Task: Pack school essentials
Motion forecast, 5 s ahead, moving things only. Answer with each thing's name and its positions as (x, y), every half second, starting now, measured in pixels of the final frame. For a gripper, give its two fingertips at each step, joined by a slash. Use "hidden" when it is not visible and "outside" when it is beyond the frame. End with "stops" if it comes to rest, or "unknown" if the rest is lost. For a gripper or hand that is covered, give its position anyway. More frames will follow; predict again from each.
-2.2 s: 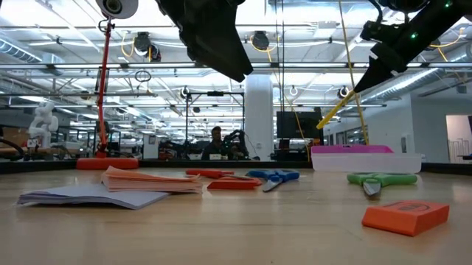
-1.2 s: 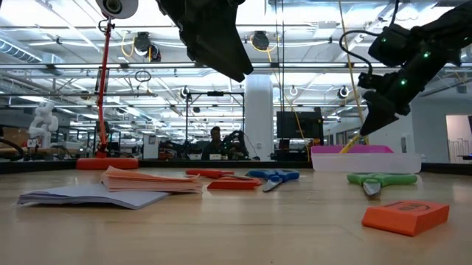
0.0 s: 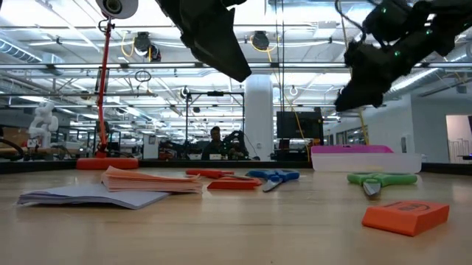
blue-handled scissors: (274, 177) (274, 177) (274, 177) (274, 177) (273, 177) (272, 177) (283, 178) (298, 154) (304, 148) (310, 177) (310, 177)
red-orange eraser: (232, 185) (232, 185) (232, 185) (232, 185) (231, 185) (223, 184) (213, 183) stops
robot's left gripper: (243, 80)/(249, 77) (220, 100)/(221, 101) (195, 111)/(194, 115) (183, 127)/(182, 134) (195, 122)/(195, 127) (202, 118)/(203, 122) (202, 118)/(202, 122) (203, 117)/(203, 122) (203, 117)/(204, 121) (215, 110)/(217, 113) (215, 110)/(217, 113)
robot's right gripper: (336, 102)/(337, 107) (325, 73)/(319, 80) (308, 120)/(301, 121) (299, 150)/(291, 147) (294, 174)/(285, 169) (309, 189)/(304, 187) (314, 188)/(312, 187) (323, 147)/(321, 147) (328, 110)/(328, 110) (330, 132)/(327, 132) (324, 165)/(314, 161)

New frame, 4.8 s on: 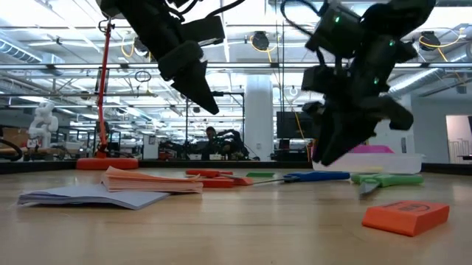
blue-handled scissors: (310, 177) (310, 177) (310, 177) (305, 177) (314, 167) (327, 129) (333, 106) (337, 100) (344, 106) (354, 115) (354, 118)
robot's left gripper: (215, 110)/(217, 113) (216, 109)/(218, 112) (218, 108)/(221, 110) (218, 108)/(221, 110) (218, 108)/(221, 110) (218, 108)/(221, 110) (220, 107)/(223, 108) (221, 105)/(225, 107) stops
robot's right gripper: (324, 163)/(316, 161) (330, 168)/(319, 166) (333, 184)/(322, 181) (333, 184)/(327, 183) (334, 168)/(328, 166) (346, 132)/(339, 132) (357, 108)/(353, 108) (355, 99)/(353, 99) (361, 105)/(361, 104) (372, 113)/(374, 111) (373, 115)/(374, 113)

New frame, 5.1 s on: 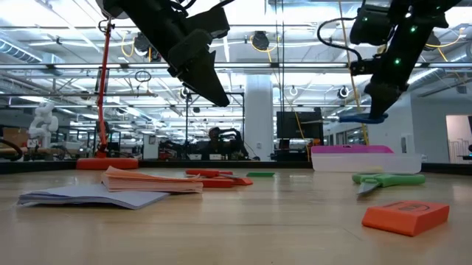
blue-handled scissors: (353, 119) (358, 119) (369, 128) (370, 146) (365, 162) stops
robot's left gripper: (223, 104)/(227, 105) (223, 104)/(227, 105) (225, 102)/(230, 102) (226, 102)/(231, 102) (226, 102)/(231, 102) (203, 120)/(202, 124) (199, 152)/(190, 164) (205, 168)/(196, 179) (200, 172)/(193, 181) (192, 177)/(188, 182) (188, 182)/(187, 183)
robot's right gripper: (373, 117)/(375, 115) (380, 116)/(382, 114) (387, 123)/(389, 121) (391, 137)/(393, 134) (389, 144)/(392, 137) (378, 125)/(379, 123) (377, 103)/(377, 104) stops

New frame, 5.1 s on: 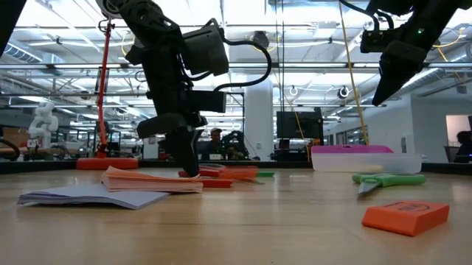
red-handled scissors: (216, 174) (220, 159) (223, 145) (227, 131) (242, 88) (256, 46) (261, 38) (261, 34) (267, 25) (282, 11) (293, 4)
orange eraser: (239, 173) (235, 175) (232, 176) (228, 178) stops
robot's left gripper: (187, 182)/(187, 183) (188, 180)/(188, 180) (191, 158)/(191, 159) (212, 129)/(211, 130) (234, 80)/(234, 81) (236, 49)/(236, 50) (240, 41)/(240, 42) (241, 38)/(241, 39) (244, 32)/(248, 43) outside/(267, 11) outside
robot's right gripper: (376, 101)/(376, 102) (375, 101)/(375, 102) (363, 95)/(365, 97) (331, 80)/(332, 87) (318, 65)/(317, 74) (290, 48)/(288, 55) (280, 51)/(282, 58) (281, 53)/(281, 54) (283, 47)/(283, 47) (304, 32)/(304, 32) (317, 8)/(317, 8)

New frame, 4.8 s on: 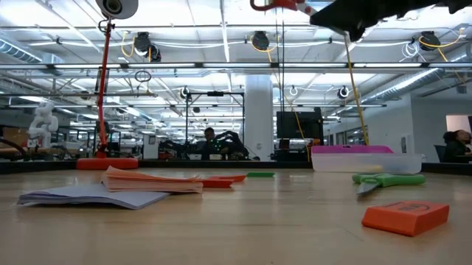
robot's right gripper: (311, 20)/(311, 20) outside outside outside outside outside outside outside stops

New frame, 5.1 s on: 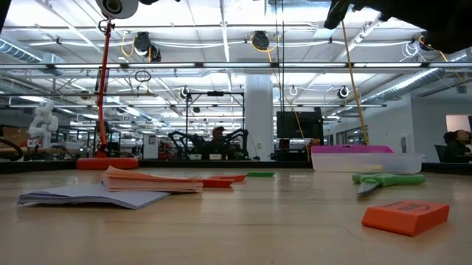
red-handled scissors: hidden hidden hidden (260, 56) (255, 61) (251, 62) (251, 59) (244, 66) (239, 70) (239, 70) (242, 67)
robot's left gripper: outside outside outside (268, 64)/(269, 64) (244, 87)/(244, 87) (240, 88)/(240, 88) (240, 87)/(240, 87) (226, 97)/(226, 98) (225, 97)/(225, 98) (226, 97)/(225, 98) (230, 95)/(229, 95)
robot's right gripper: outside outside outside/(304, 14) (312, 8)/(311, 26) (295, 20)/(295, 28) (273, 28)/(273, 30) (271, 26)/(271, 27) (275, 33)/(273, 36) (256, 41)/(256, 43) (257, 50)/(257, 50) (256, 47)/(256, 49)

